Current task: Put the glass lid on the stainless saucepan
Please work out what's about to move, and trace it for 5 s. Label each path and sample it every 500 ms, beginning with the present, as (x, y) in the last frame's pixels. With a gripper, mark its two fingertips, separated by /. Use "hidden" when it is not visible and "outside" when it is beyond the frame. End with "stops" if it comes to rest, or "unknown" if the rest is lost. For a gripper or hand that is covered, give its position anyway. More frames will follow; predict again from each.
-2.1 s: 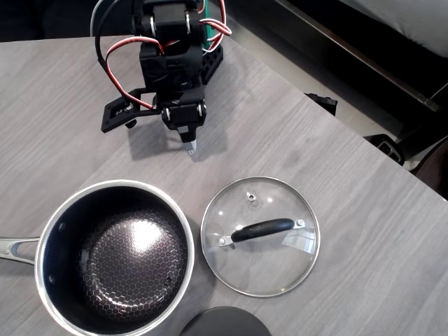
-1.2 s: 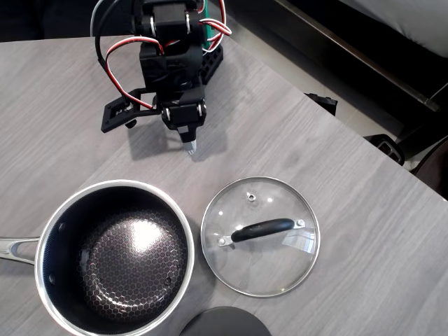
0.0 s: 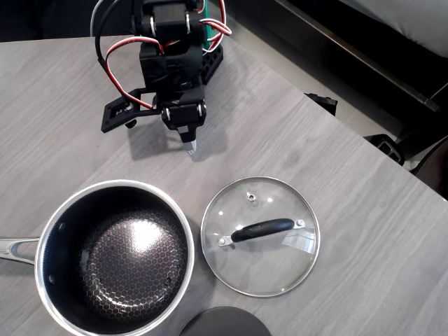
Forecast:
glass lid with black handle: (260, 237) (260, 237) (260, 237) (260, 237) (260, 237) (265, 238) (277, 242) (265, 247) (218, 251) (171, 256) (143, 254)
gripper: (191, 148)/(191, 148) (192, 148)/(192, 148) (190, 148)/(190, 148) (214, 138)/(214, 138) (261, 204)/(264, 216) (265, 214)/(271, 237) (277, 229)/(279, 236) (302, 226)/(304, 232) (275, 239)/(277, 246) (159, 235)/(158, 242) (99, 227)/(95, 234)

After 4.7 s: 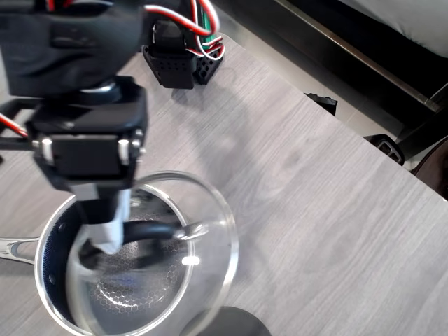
glass lid with black handle: (152, 258) (137, 252) (126, 255) (124, 255) (118, 255) (117, 254) (118, 252) stops
gripper: (119, 233)/(117, 240) (102, 225)/(100, 231) (95, 223)/(95, 224) (103, 236)/(95, 266) (102, 254)/(101, 257) (100, 250)/(100, 253) (104, 247)/(95, 282) (98, 194)/(86, 230) (180, 146)/(180, 146) (189, 150)/(189, 151) (189, 148)/(189, 149)

